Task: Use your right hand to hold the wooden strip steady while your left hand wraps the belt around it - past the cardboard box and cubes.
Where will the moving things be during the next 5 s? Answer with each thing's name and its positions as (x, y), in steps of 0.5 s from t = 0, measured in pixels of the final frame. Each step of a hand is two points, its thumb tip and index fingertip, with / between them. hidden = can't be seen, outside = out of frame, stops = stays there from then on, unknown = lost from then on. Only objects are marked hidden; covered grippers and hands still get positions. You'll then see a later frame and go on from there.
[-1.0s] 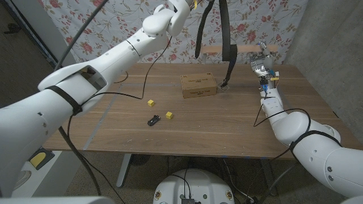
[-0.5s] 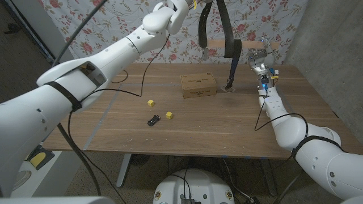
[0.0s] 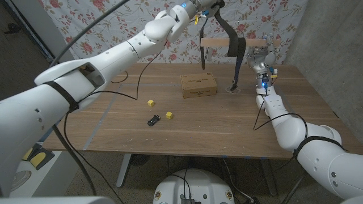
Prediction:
wooden strip: (240, 42) (247, 35) (252, 28) (261, 25) (266, 25) (269, 26) (266, 32) (260, 36) (252, 38) (246, 33) (242, 25)
black belt: (231, 43) (238, 43) (241, 39) (250, 37) (252, 36) (252, 36) (247, 43) (241, 46) (236, 45) (234, 38) (234, 28)
left robot hand: (216, 10)/(221, 5) (218, 31)/(226, 26) (219, 39)/(229, 33) (218, 41)/(228, 35) (221, 42)/(231, 35) (224, 43)/(234, 36) (228, 43)/(237, 37) (231, 36)/(239, 29) (234, 19)/(239, 12) (229, 6)/(233, 3) (223, 0)/(228, 0)
right robot hand: (269, 36)/(264, 44) (276, 31)/(270, 39) (281, 27)/(276, 36) (288, 29)/(282, 38) (292, 27)/(284, 36) (294, 26)/(285, 35) (287, 26)/(279, 36) (279, 28)/(273, 39) (274, 31)/(268, 41) (270, 34)/(263, 43) (267, 35)/(259, 42)

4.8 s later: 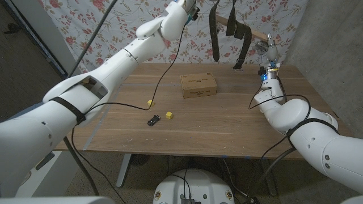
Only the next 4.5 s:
wooden strip: (243, 28) (241, 20) (240, 18) (246, 14) (252, 11) (255, 10) (257, 9) (259, 9) (254, 10) (243, 12)
black belt: (234, 31) (233, 24) (231, 18) (233, 14) (235, 9) (235, 12) (234, 17) (234, 22) (235, 28) (229, 31)
left robot hand: (223, 0)/(228, 0) outside outside outside outside outside outside (213, 28)/(210, 19) (214, 20)/(211, 11) (200, 10)/(196, 2)
right robot hand: (269, 35)/(261, 43) (264, 35)/(256, 40) (258, 35)/(251, 40) (262, 32)/(255, 37) (265, 28)/(258, 33) (267, 26)/(259, 31) (267, 24)/(260, 29) (268, 23)/(261, 27) (265, 22)/(257, 27) (257, 24)/(249, 29)

